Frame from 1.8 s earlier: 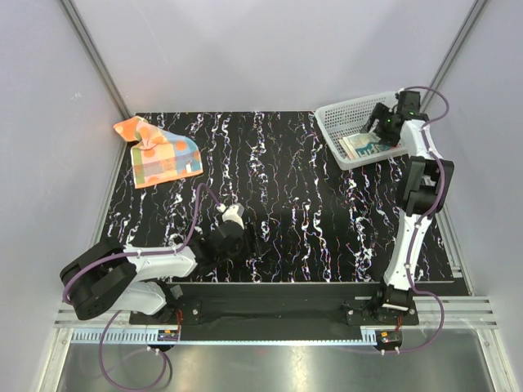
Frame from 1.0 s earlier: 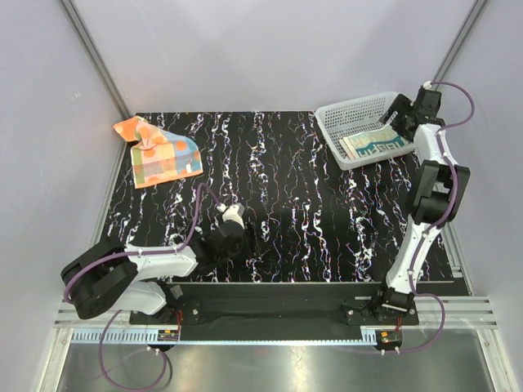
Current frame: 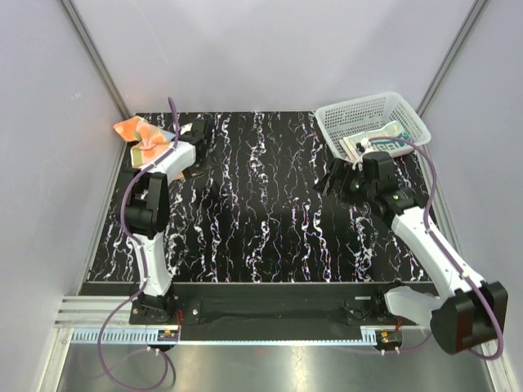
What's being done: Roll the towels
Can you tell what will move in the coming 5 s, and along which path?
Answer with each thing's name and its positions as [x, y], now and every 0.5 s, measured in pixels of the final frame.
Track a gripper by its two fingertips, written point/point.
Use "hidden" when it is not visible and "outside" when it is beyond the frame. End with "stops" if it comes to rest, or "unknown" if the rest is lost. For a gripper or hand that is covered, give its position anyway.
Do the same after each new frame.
orange polka-dot towel: [161, 154] [161, 154] [161, 156] [182, 169] [240, 198] [259, 205] [258, 204] [256, 201] [259, 203] stops
robot's left gripper: [192, 176]/[211, 168] [185, 174]/[202, 167] [195, 168]/[195, 168] [202, 179]/[202, 179] [286, 202]/[286, 202] [265, 166]/[287, 155] [190, 188]/[210, 174] [182, 191]/[201, 177] [192, 196]/[203, 186] [195, 184]/[195, 184] [172, 169]/[189, 154]
robot's right gripper: [315, 188]/[336, 194] [318, 200]/[339, 207] [318, 202]/[340, 208] [321, 204]/[343, 210] [329, 210]/[352, 218] [322, 214]/[344, 226] [266, 244]/[290, 253] [253, 238]/[267, 245] [262, 246]/[262, 246] [314, 236]/[314, 236] [282, 237]/[301, 247]

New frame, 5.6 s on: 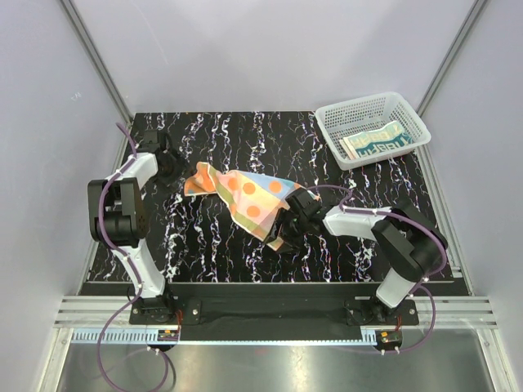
orange polka-dot towel: [260, 203] [257, 198] [258, 202] [258, 203] [257, 202] [249, 199] [259, 202] [270, 206] [274, 205] [266, 217] [263, 220]
robot's left gripper: [175, 188]/[191, 174] [177, 190]/[192, 175] [176, 188]/[191, 174] [177, 193]/[192, 179] [177, 193]/[192, 179] [177, 192]/[189, 181] [185, 205]/[198, 190] [207, 200]/[220, 184] [217, 193]/[217, 193] [177, 221]/[197, 204] [204, 190]/[225, 179]
robot's right gripper: [265, 243]/[277, 251] [266, 243]/[266, 243] [294, 235]/[299, 237] [272, 238]/[296, 236] [276, 242]/[277, 242] [290, 219]/[290, 219] [308, 209]/[308, 209] [309, 214]/[309, 214] [322, 209]/[322, 209] [333, 235]/[333, 235] [324, 240]/[324, 240]

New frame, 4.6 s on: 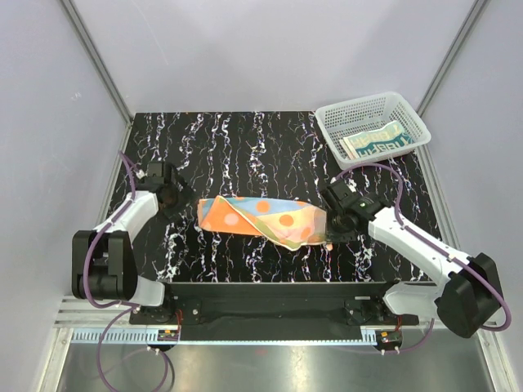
orange polka-dot towel: [264, 220] [262, 220] [262, 220] [260, 197] [258, 166] [257, 173] [257, 218] [259, 218] [259, 218] [259, 218] [257, 214]
robot's left gripper: [176, 218]/[197, 202] [213, 191]/[234, 182] [212, 201]/[225, 197] [218, 197]/[218, 197] [193, 128]/[193, 128] [181, 189]/[181, 189] [189, 227]/[189, 227] [187, 239]/[198, 233] [179, 249]/[200, 234] [178, 248]/[192, 234] [187, 235]/[187, 235]
robot's right gripper: [329, 241]/[329, 241] [323, 240]/[323, 240] [324, 242]/[324, 242] [322, 240]/[322, 240] [314, 158]/[314, 158] [325, 211]/[325, 211] [313, 243]/[331, 246] [318, 241]/[343, 252] [322, 254]/[346, 268] [323, 250]/[336, 259] [326, 250]/[326, 250]

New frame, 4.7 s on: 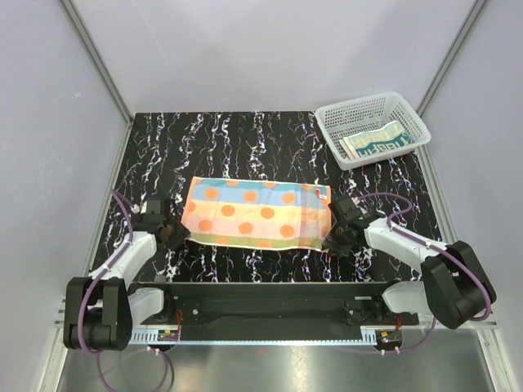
orange polka-dot towel: [257, 214] [256, 215] [256, 211] [257, 206] [258, 200] [257, 199] [256, 198] [256, 198] [259, 199] [269, 201] [280, 204]
robot's left gripper: [183, 240]/[188, 235] [185, 237]/[185, 237] [182, 236]/[182, 236] [182, 200]/[182, 200] [190, 185]/[190, 185] [187, 180]/[201, 171] [179, 167]/[201, 154] [185, 194]/[209, 183] [186, 193]/[209, 183] [185, 209]/[209, 199] [189, 222]/[211, 210]
robot's right gripper: [324, 249]/[328, 252] [329, 250]/[329, 250] [335, 240]/[335, 240] [329, 213]/[329, 213] [328, 198]/[328, 198] [318, 191]/[336, 199] [324, 198]/[345, 208] [312, 214]/[327, 225] [315, 212]/[321, 217] [335, 220]/[335, 220] [349, 214]/[349, 214]

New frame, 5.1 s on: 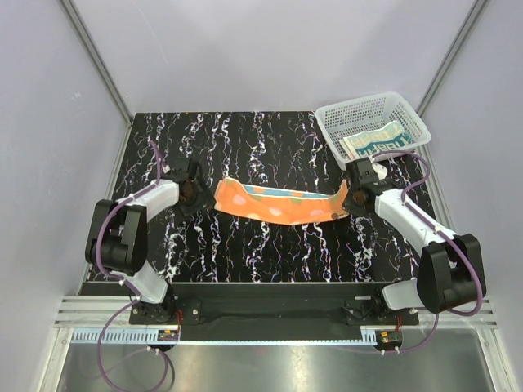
orange polka-dot towel: [280, 204] [280, 204] [279, 205] [271, 207] [259, 209] [255, 209] stops
robot's left gripper: [191, 218]/[213, 207] [206, 209]/[223, 198] [224, 205]/[225, 205] [223, 217]/[224, 216] [223, 217]/[224, 217] [223, 217]/[224, 217] [215, 221]/[229, 212] [193, 228]/[210, 216] [201, 193]/[218, 183] [225, 192]/[240, 186] [240, 192]/[241, 192]
robot's right gripper: [350, 211]/[350, 211] [351, 212]/[351, 212] [352, 204]/[352, 204] [301, 184]/[301, 184] [247, 203]/[248, 203] [240, 199]/[241, 199] [236, 218]/[251, 213] [238, 213]/[264, 206] [279, 214]/[302, 217] [281, 217]/[299, 222] [277, 217]/[293, 221]

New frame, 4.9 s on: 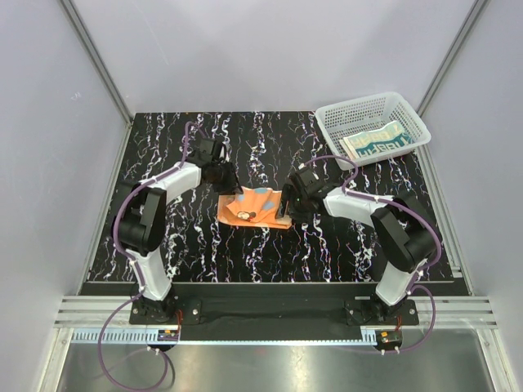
robot's left gripper: [238, 192]/[242, 191] [232, 191]/[232, 191] [211, 204]/[228, 200] [203, 185]/[221, 179] [244, 220]/[247, 219] [223, 209]/[227, 207] [215, 203]/[231, 197] [234, 199]/[255, 198] [255, 218]/[276, 222] [271, 220]/[292, 228] [275, 224]/[292, 231]
robot's right gripper: [277, 217]/[294, 221] [284, 221]/[288, 223] [278, 220]/[294, 225] [291, 224]/[305, 227] [285, 220]/[286, 220] [288, 221]/[288, 222] [288, 206]/[301, 212] [285, 212]/[296, 219] [281, 212]/[284, 214] [295, 217]/[313, 226] [314, 218]/[335, 227]

